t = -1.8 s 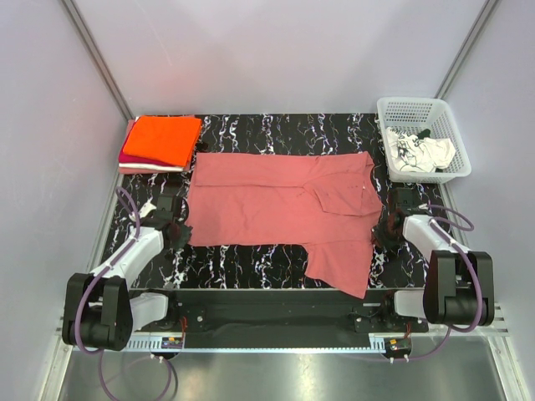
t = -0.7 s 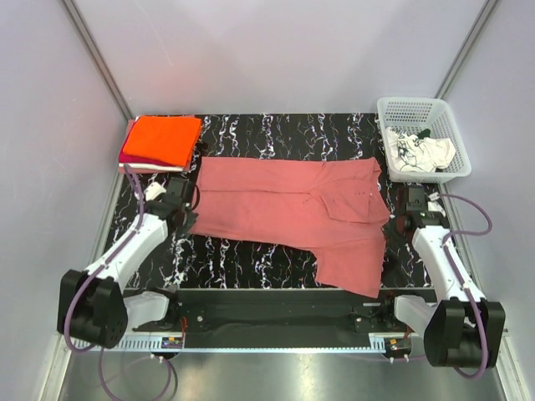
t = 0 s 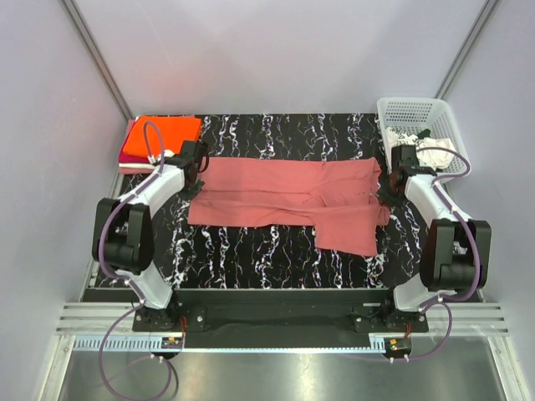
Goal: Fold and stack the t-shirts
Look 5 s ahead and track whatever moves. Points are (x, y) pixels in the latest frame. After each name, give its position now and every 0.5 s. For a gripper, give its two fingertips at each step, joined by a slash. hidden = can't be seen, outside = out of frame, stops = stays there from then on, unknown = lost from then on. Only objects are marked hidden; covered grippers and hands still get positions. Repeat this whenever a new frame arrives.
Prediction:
robot's left gripper: (191, 197)/(191, 197) (193, 189)/(193, 189) (194, 190)/(194, 190) (193, 189)/(193, 189) (194, 191)/(194, 191) (194, 191)/(194, 191) (190, 191)/(194, 188) (193, 184)/(198, 181) (199, 202)/(204, 200) stops
robot's right gripper: (382, 203)/(382, 203) (381, 197)/(381, 197) (381, 194)/(381, 194) (381, 192)/(381, 192) (381, 190)/(381, 190) (383, 187)/(383, 187) (379, 180)/(385, 181) (372, 188)/(379, 192) (379, 205)/(386, 211) (381, 207)/(388, 214) (386, 211)/(386, 211)

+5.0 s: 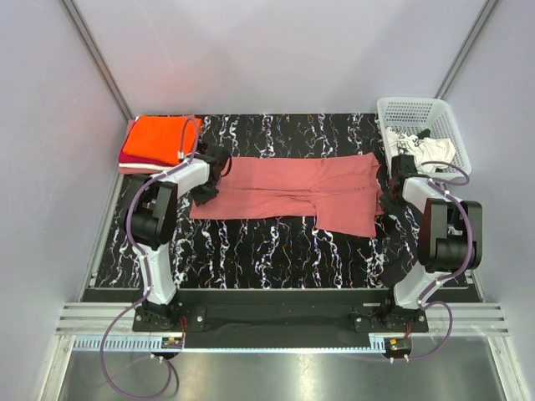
robot's left gripper: (197, 205)/(201, 202) (192, 209)/(197, 207) (198, 172)/(204, 170) (222, 168)/(229, 167) (228, 171)/(235, 170) (233, 171)/(240, 171) (241, 176)/(250, 175) (240, 175)/(249, 175) (251, 178)/(262, 178) (288, 179)/(299, 177) (298, 178)/(308, 175)
robot's right gripper: (386, 211)/(386, 211) (388, 210)/(388, 210) (382, 202)/(391, 212) (373, 228)/(379, 238) (373, 237)/(373, 238) (374, 218)/(374, 218) (366, 174)/(366, 174) (353, 153)/(353, 153) (349, 153)/(349, 153) (342, 148)/(342, 148) (341, 151)/(341, 151)

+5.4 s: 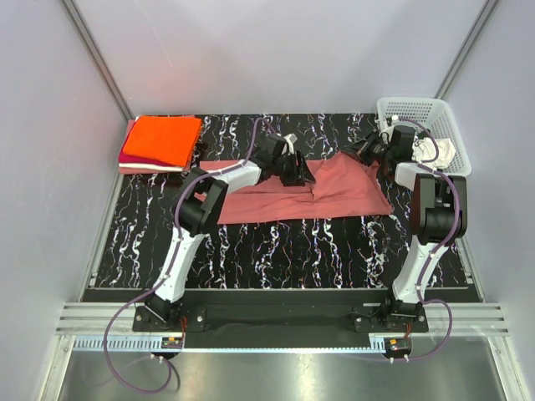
robot's left gripper: (304, 183)/(314, 180) (312, 178)/(314, 178) (316, 158)/(316, 158) (311, 168)/(311, 168) (315, 176)/(316, 176) (311, 184)/(314, 185) (308, 173)/(315, 177) (317, 185)/(322, 186) (305, 192)/(313, 195) (281, 163)/(288, 164) (241, 208)/(244, 208)
robot's right gripper: (342, 150)/(342, 150) (343, 150)/(343, 150) (346, 147)/(346, 147) (348, 155)/(348, 155) (354, 164)/(354, 164) (358, 172)/(358, 172) (362, 174)/(363, 176) (357, 164)/(357, 165) (355, 166)/(356, 166) (365, 156)/(365, 156) (357, 177)/(358, 178)

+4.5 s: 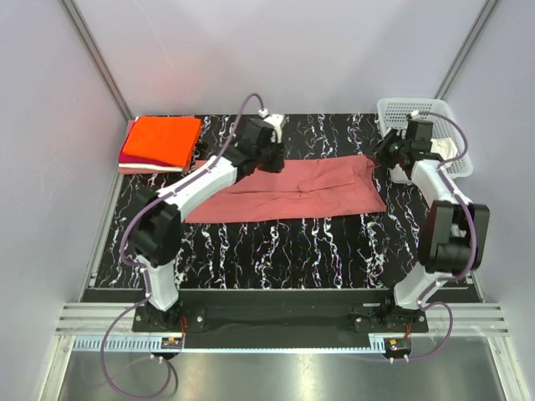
salmon pink t-shirt: (286, 189) (285, 193) (282, 203) (278, 204) (276, 201) (275, 197) (275, 207) (275, 210) (277, 207) (282, 203) (288, 200)
robot's left gripper: (277, 164)/(283, 166) (241, 208)/(244, 208) (234, 241)/(238, 240) (235, 193)/(243, 192) (229, 197)/(241, 198) (233, 237)/(242, 237) (247, 256)/(255, 256) (236, 250)/(246, 250) (231, 231)/(246, 231) (244, 244)/(256, 246) (271, 257)/(280, 260)
robot's right gripper: (366, 154)/(367, 155) (357, 179)/(358, 180) (348, 199)/(349, 200) (345, 186)/(345, 186) (334, 156)/(335, 157) (329, 135)/(330, 136) (343, 134)/(344, 134) (349, 168)/(349, 168) (348, 165)/(348, 165) (341, 146)/(341, 146) (339, 141)/(339, 141)

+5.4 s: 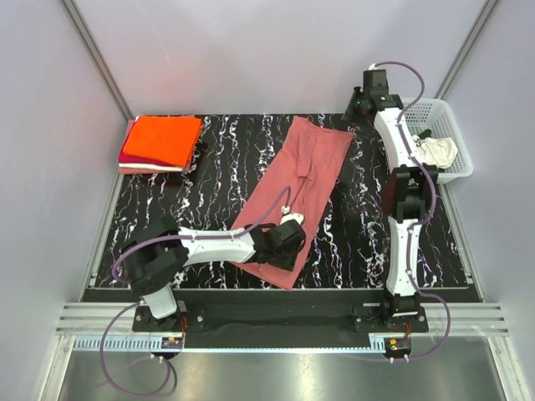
salmon pink t-shirt: (293, 203) (296, 205) (297, 203) (300, 199) (301, 204) (302, 209) stops
robot's left gripper: (285, 263)/(293, 266) (310, 263)/(320, 267) (259, 198)/(272, 199) (231, 234)/(245, 234) (243, 247)/(253, 247) (258, 267)/(260, 267) (265, 272)/(265, 272) (269, 273)/(269, 273) (271, 274)/(271, 274) (270, 275)/(277, 275) (261, 263)/(273, 265)
robot's right gripper: (343, 119)/(346, 121) (343, 145)/(346, 147) (342, 153)/(344, 153) (342, 144)/(343, 144) (344, 135)/(349, 137) (336, 181)/(341, 183) (294, 158)/(295, 159) (282, 148)/(282, 148) (279, 146)/(279, 146) (277, 141)/(278, 142) (286, 114)/(293, 118)

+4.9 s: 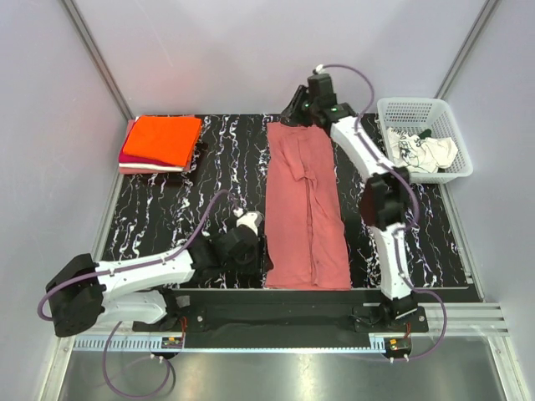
salmon pink t-shirt: (304, 208) (304, 208) (304, 208) (304, 209) (302, 210) (302, 211) (302, 211) (302, 211) (302, 210) (298, 199) (298, 198)
robot's left gripper: (260, 264)/(272, 266) (312, 257)/(316, 259) (315, 268)/(324, 273) (313, 279)/(313, 279) (306, 281)/(314, 285) (278, 267)/(290, 272) (247, 276)/(259, 278) (250, 275)/(262, 277) (245, 270)/(258, 271) (248, 271)/(261, 272) (255, 266)/(265, 266)
robot's right gripper: (283, 116)/(290, 119) (337, 213)/(344, 217) (345, 239)/(353, 243) (346, 252)/(353, 257) (345, 267)/(353, 274) (340, 273)/(346, 277) (338, 261)/(347, 268) (307, 173)/(311, 174) (297, 165)/(299, 166) (292, 155)/(293, 156) (302, 147)/(311, 152)

